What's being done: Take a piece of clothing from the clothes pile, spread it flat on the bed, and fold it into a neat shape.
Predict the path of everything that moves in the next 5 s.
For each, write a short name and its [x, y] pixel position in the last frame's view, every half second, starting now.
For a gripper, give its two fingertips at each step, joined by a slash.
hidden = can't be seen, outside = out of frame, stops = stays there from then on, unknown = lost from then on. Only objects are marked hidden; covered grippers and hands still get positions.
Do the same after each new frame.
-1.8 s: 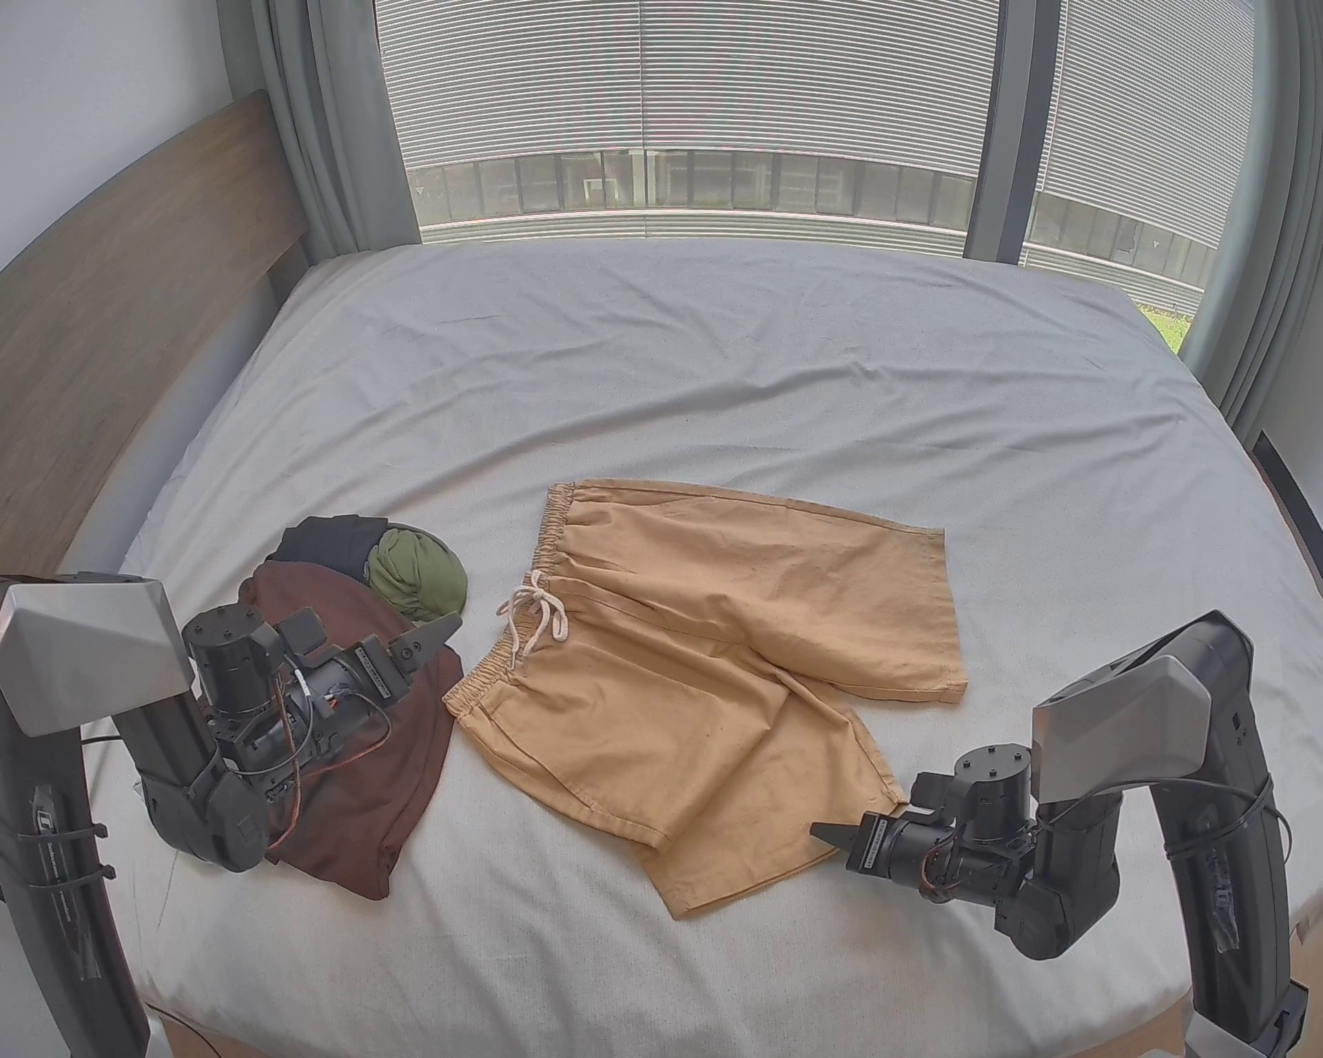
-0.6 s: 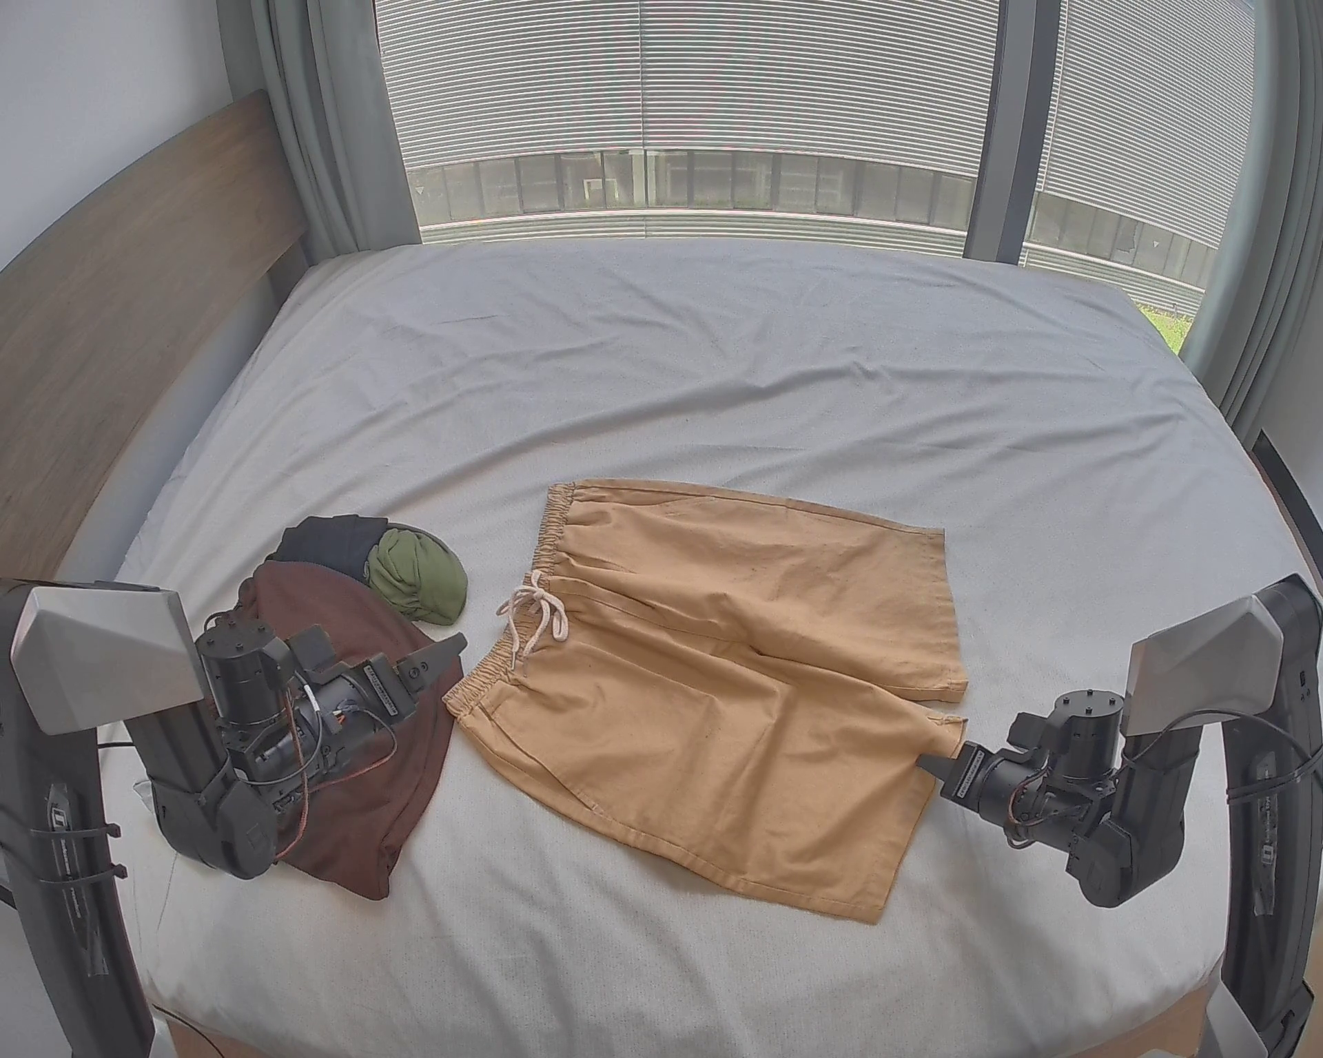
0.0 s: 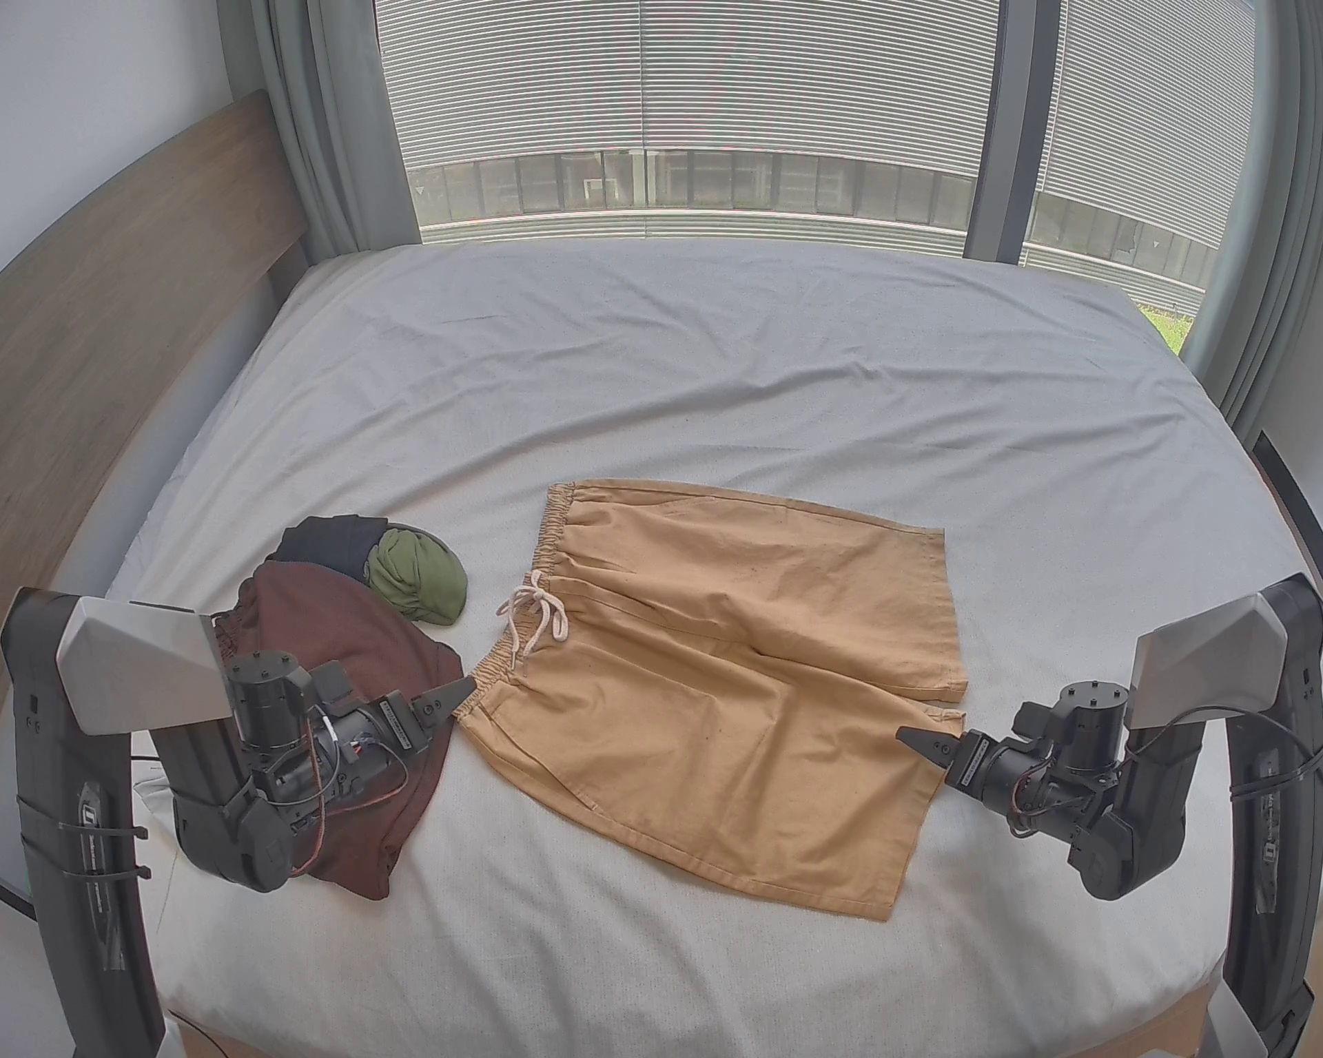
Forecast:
tan drawstring shorts: [726, 678] [726, 678] [726, 678] [725, 679] [721, 686] [721, 688] [721, 688] [721, 688] [721, 688] [720, 691] [719, 714]
robot's left gripper: [412, 705]/[470, 681] [430, 713]/[491, 689] [448, 695]/[509, 671] [476, 681]/[488, 676] [465, 722]/[470, 720] [462, 708]/[467, 706] [460, 705]/[465, 703] [460, 705]/[465, 703] [460, 706]/[466, 704] [460, 714]/[465, 712] [446, 766]/[452, 765]
robot's right gripper: [903, 728]/[951, 755] [900, 720]/[953, 747] [901, 710]/[953, 736] [900, 713]/[953, 740] [860, 806]/[920, 821] [853, 870]/[917, 877] [835, 881]/[901, 886] [824, 875]/[888, 887] [846, 880]/[871, 885] [873, 887]/[876, 888] [918, 916]/[922, 917]

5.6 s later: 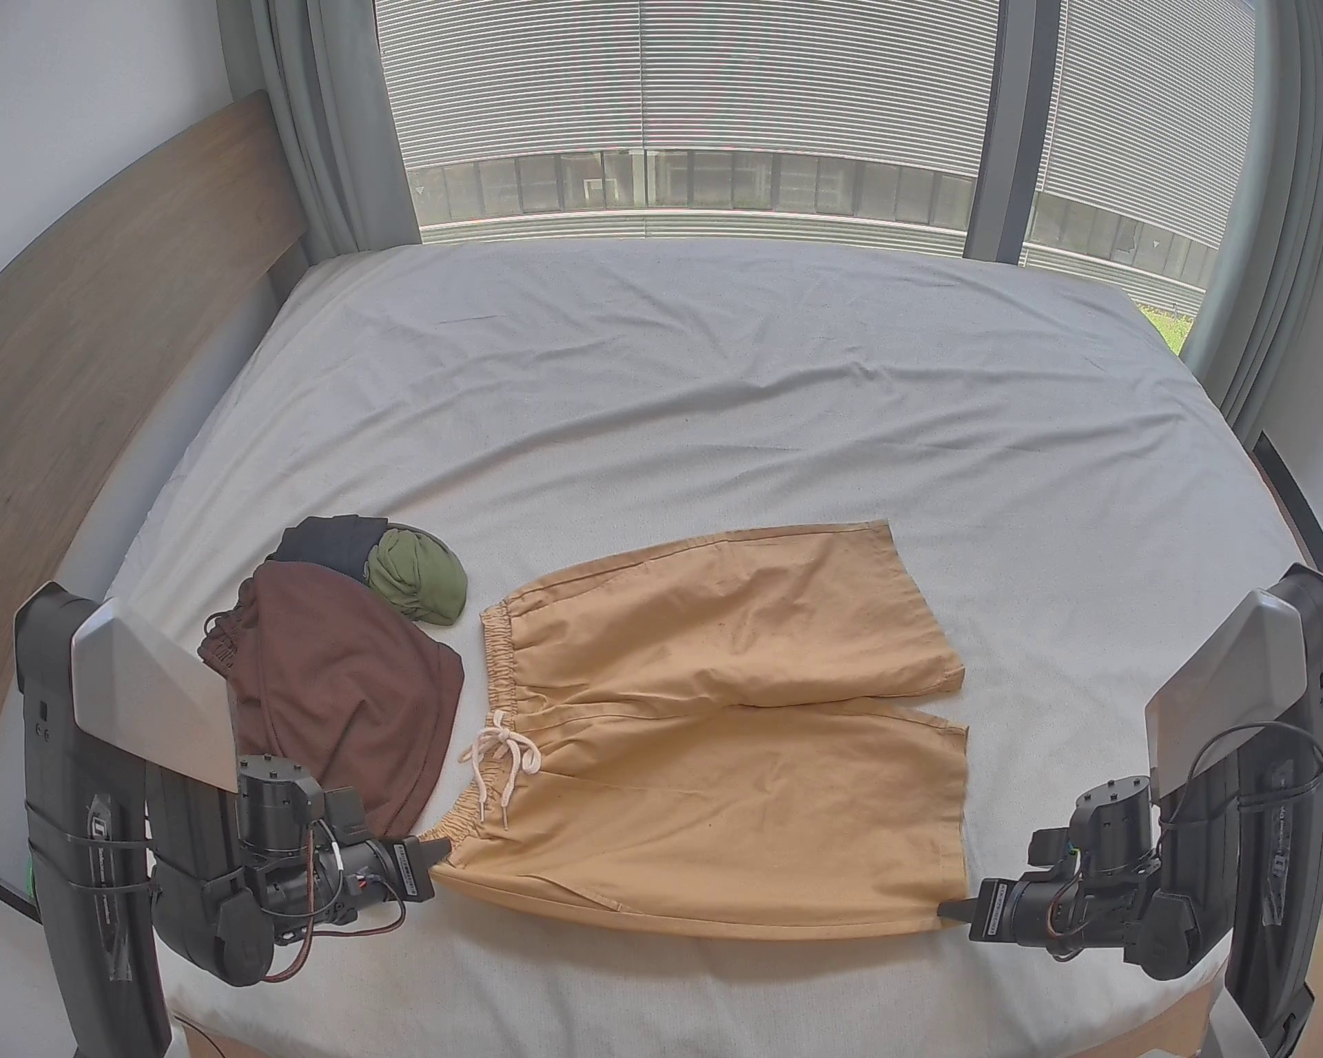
tan drawstring shorts: [719, 746] [716, 754] [715, 747] [714, 722] [713, 697] [717, 680] [725, 663] [727, 651] [730, 639] stops
robot's left gripper: [436, 840]/[443, 840] [431, 861]/[438, 861] [441, 843]/[447, 844] [446, 763]/[452, 762] [451, 705]/[456, 704] [452, 683]/[458, 681] [458, 663]/[463, 660] [456, 641]/[461, 638] [456, 625]/[461, 621] [457, 613]/[462, 609] [459, 591]/[464, 587]
robot's right gripper: [945, 903]/[949, 903] [950, 920]/[953, 920] [953, 878]/[957, 878] [969, 822]/[973, 822] [978, 776]/[981, 777] [975, 715]/[978, 716] [982, 656]/[985, 657] [978, 588]/[980, 590] [968, 542]/[971, 544] [961, 520]/[964, 522] [946, 523]/[949, 524]

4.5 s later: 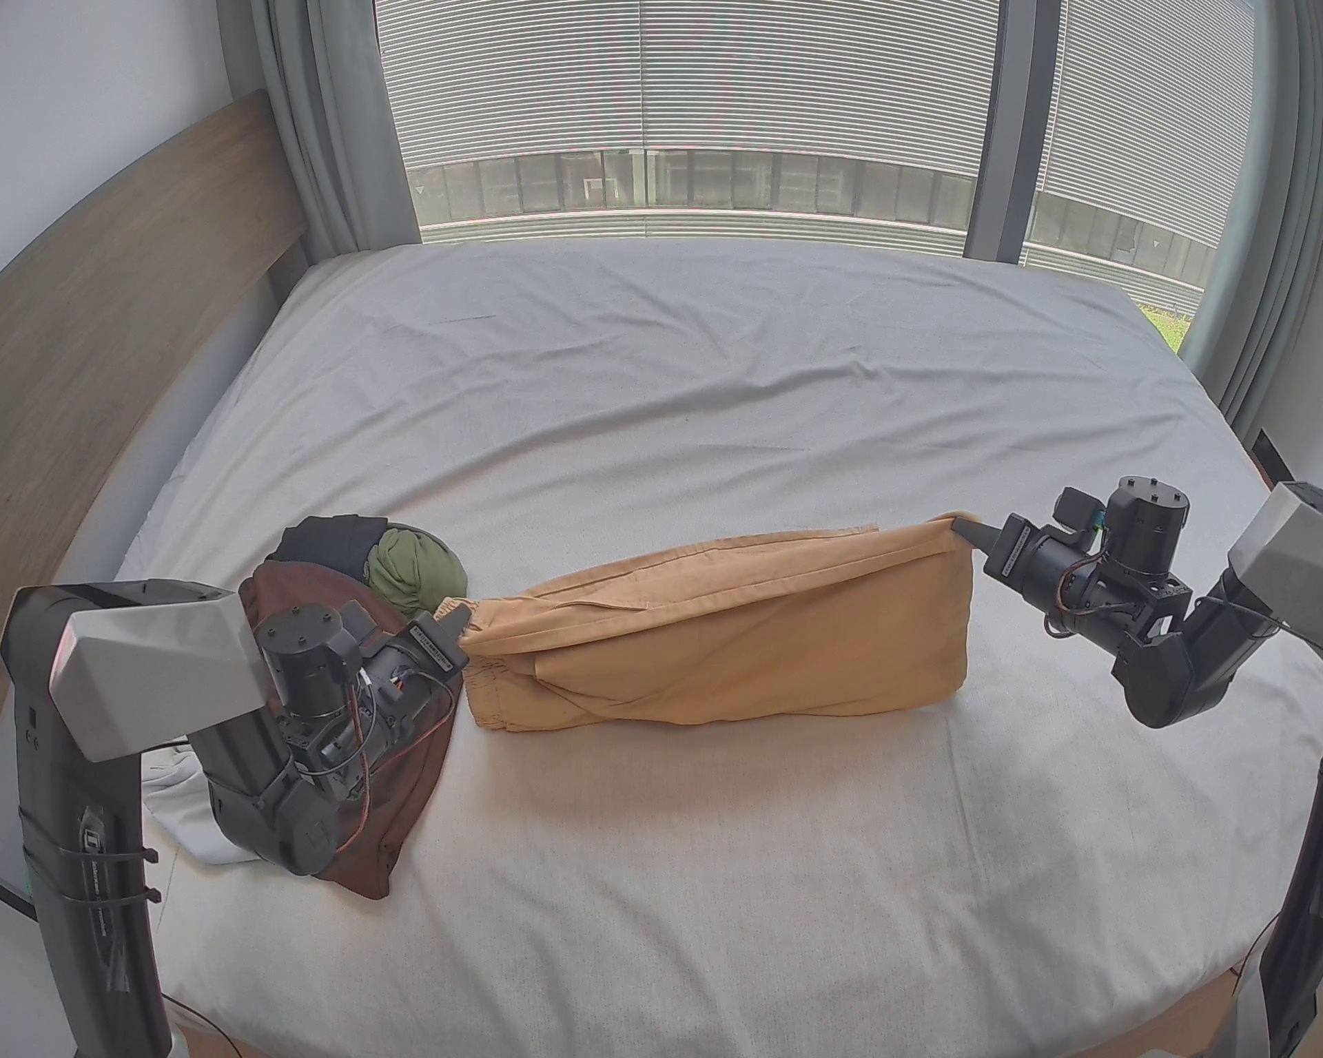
tan drawstring shorts: [730, 630] [726, 630] [718, 631] [712, 633] [699, 636] stops
robot's left gripper: [457, 613]/[462, 609] [459, 591]/[464, 587] [452, 596]/[456, 593] [456, 599]/[460, 595] [447, 605]/[477, 581] [428, 595]/[480, 550] [418, 591]/[476, 553] [406, 611]/[483, 603] [409, 621]/[486, 614] [411, 629]/[487, 622] [411, 632]/[486, 625]
robot's right gripper: [961, 520]/[964, 522] [946, 523]/[949, 524] [928, 522]/[930, 524] [924, 522]/[927, 523] [901, 496]/[947, 520] [897, 519]/[945, 544] [893, 582]/[942, 618] [883, 641]/[934, 675] [871, 680]/[922, 712] [862, 680]/[912, 714] [825, 661]/[877, 694]

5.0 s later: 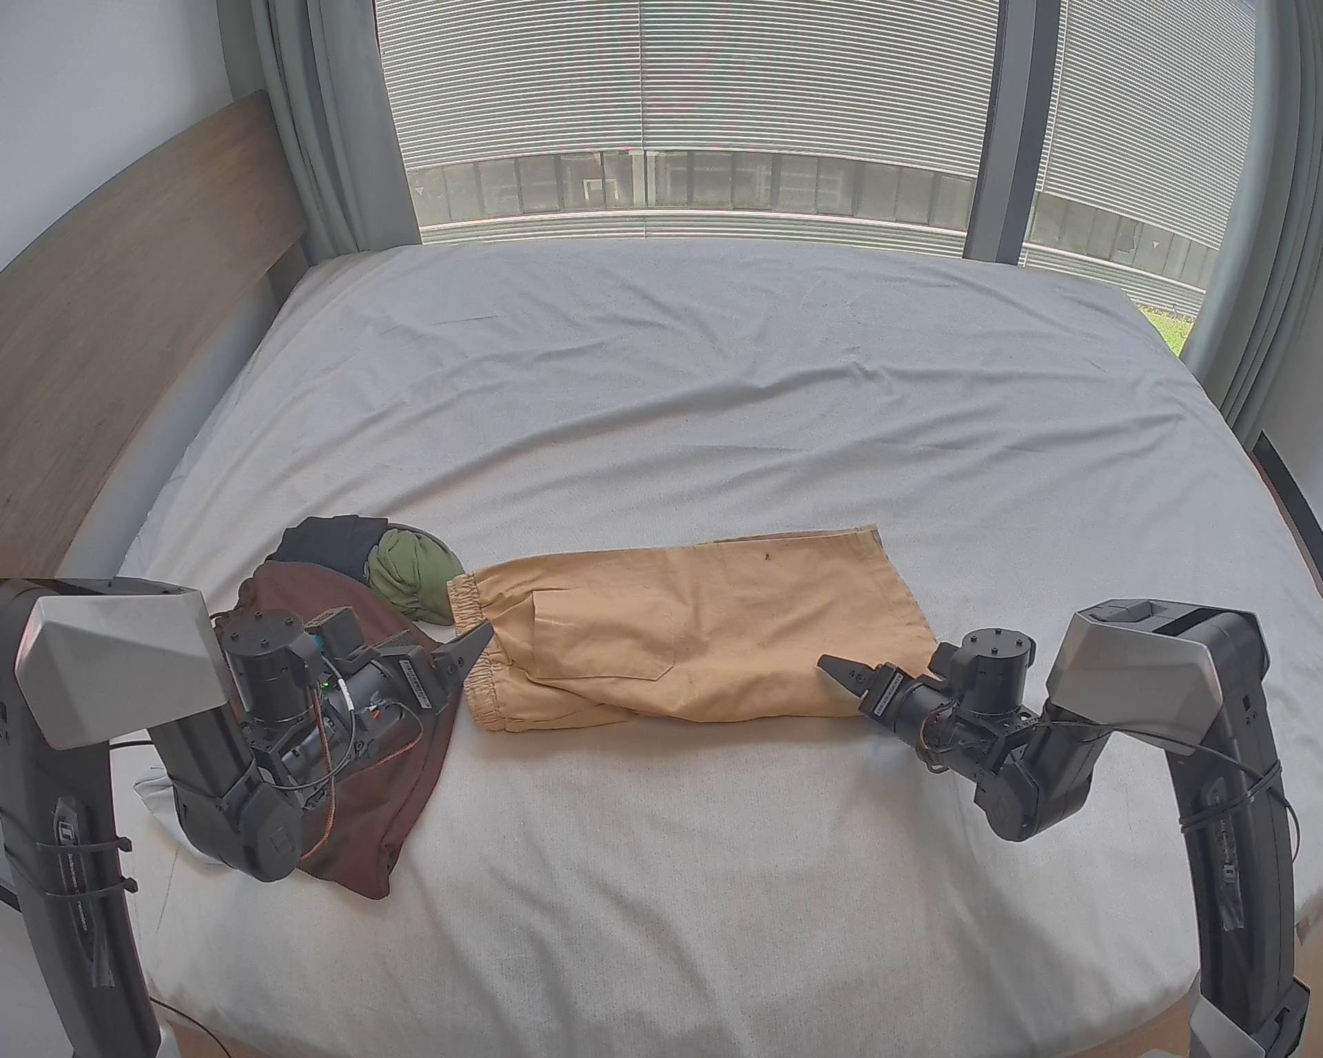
tan drawstring shorts: [695, 636] [695, 636] [699, 636] [730, 674] [758, 711] [777, 742] [779, 746] stops
robot's left gripper: [411, 632]/[486, 625] [404, 629]/[478, 620] [406, 633]/[479, 623] [406, 637]/[479, 625] [406, 640]/[478, 627] [421, 655]/[493, 641] [475, 706]/[540, 683] [487, 742]/[551, 719] [520, 767]/[579, 739] [542, 763]/[598, 729] [564, 739]/[616, 702]
robot's right gripper: [825, 661]/[877, 694] [798, 632]/[846, 668] [819, 664]/[823, 667] [839, 707]/[843, 709] [894, 764]/[899, 765] [906, 798]/[914, 800] [833, 872]/[905, 871] [782, 852]/[853, 844] [779, 795]/[846, 796] [791, 764]/[856, 767] [796, 753]/[861, 758]

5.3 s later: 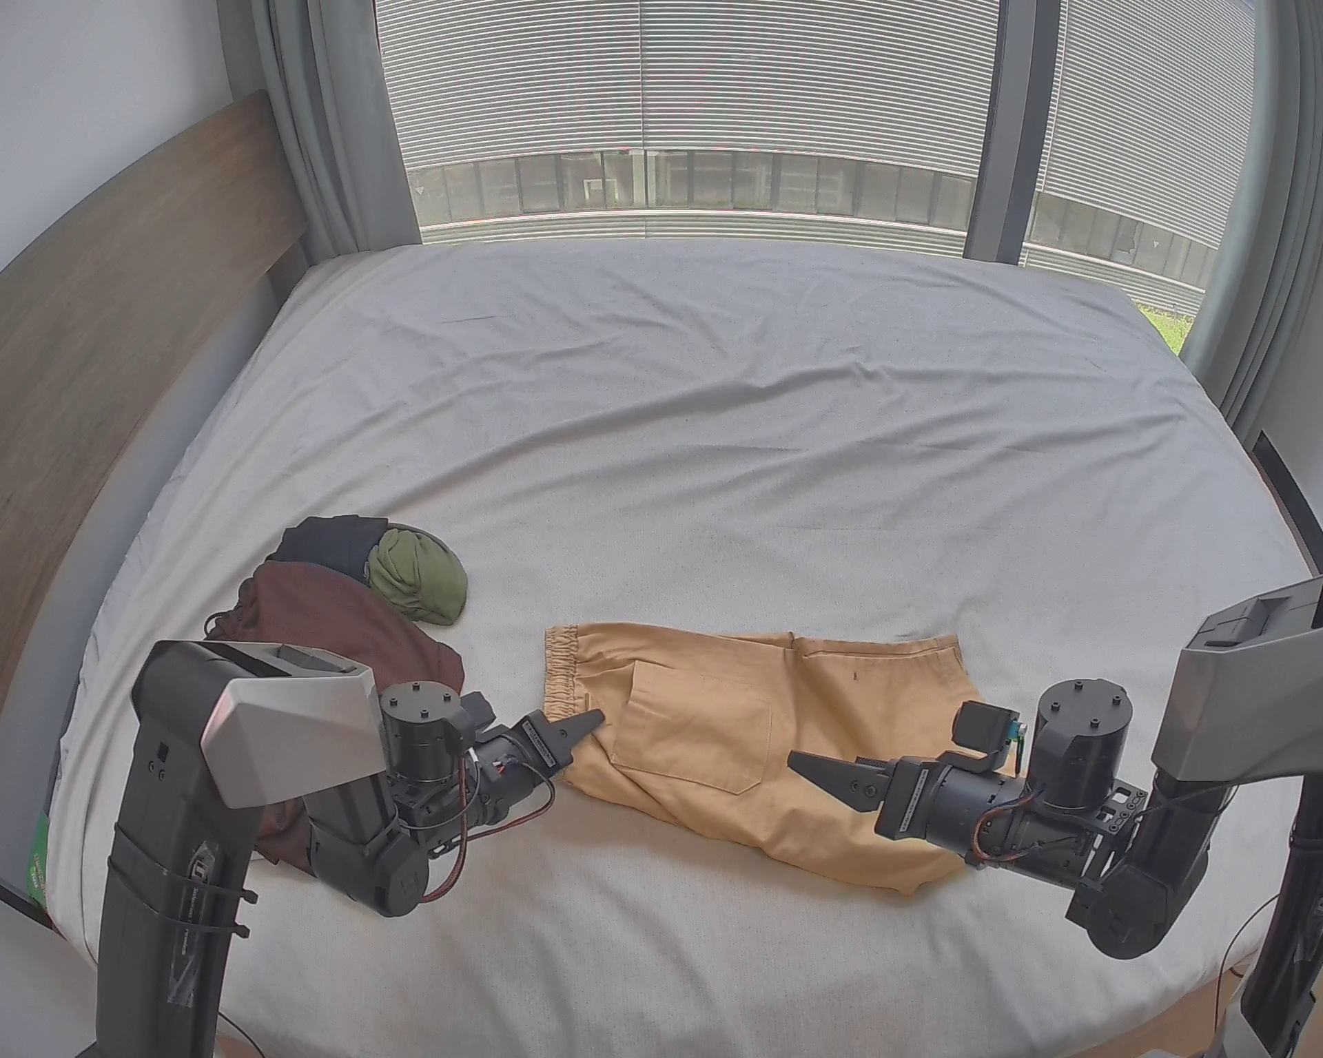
tan drawstring shorts: [781, 752] [757, 754] [709, 763] [682, 766] [693, 767] [731, 767] [759, 767] [777, 767] [790, 778] [795, 788] [798, 791]
robot's left gripper: [575, 731]/[601, 712] [549, 730]/[559, 722] [476, 726]/[487, 719] [433, 728]/[444, 722] [492, 710]/[504, 705] [591, 693]/[605, 690] [683, 697]/[698, 695] [754, 710]/[769, 709] [813, 743]/[829, 742] [797, 758]/[853, 755] [735, 728]/[819, 720]
robot's right gripper: [795, 751]/[860, 756] [796, 754]/[861, 758] [796, 757]/[861, 762] [794, 760]/[859, 765] [798, 754]/[863, 760] [825, 719]/[887, 732] [871, 673]/[928, 695] [906, 642]/[957, 672] [918, 631]/[967, 663] [919, 630]/[968, 662] [905, 653]/[955, 683]

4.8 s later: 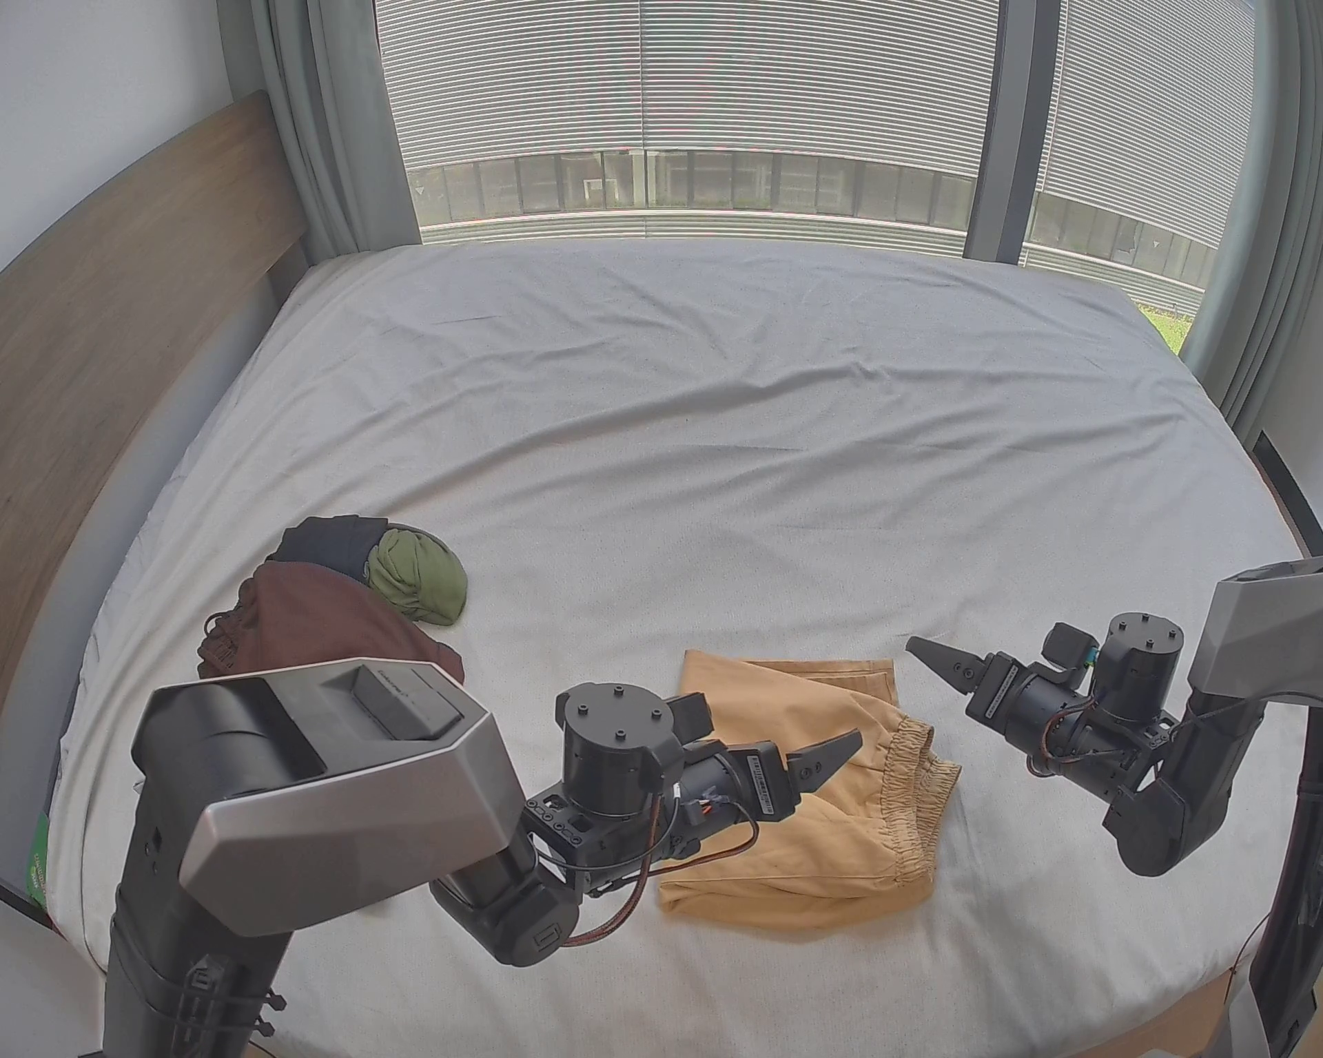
tan drawstring shorts: [798, 791] [798, 791] [798, 791] [798, 791] [798, 791] [797, 791] [796, 791] [795, 790] [792, 784] [782, 759] [773, 744]
robot's left gripper: [770, 741]/[856, 734] [651, 704]/[732, 691] [474, 692]/[539, 679] [407, 686]/[480, 716] [407, 737]/[482, 780] [417, 756]/[491, 799] [420, 761]/[493, 804] [420, 764]/[494, 807] stops
robot's right gripper: [915, 638]/[964, 669] [877, 684]/[931, 709] [832, 730]/[892, 744] [841, 761]/[900, 768] [886, 817]/[948, 816] [880, 851]/[943, 851] [830, 853]/[891, 863] [831, 854]/[867, 860] [839, 830]/[853, 833] [828, 752]/[839, 753] [814, 673]/[824, 674]

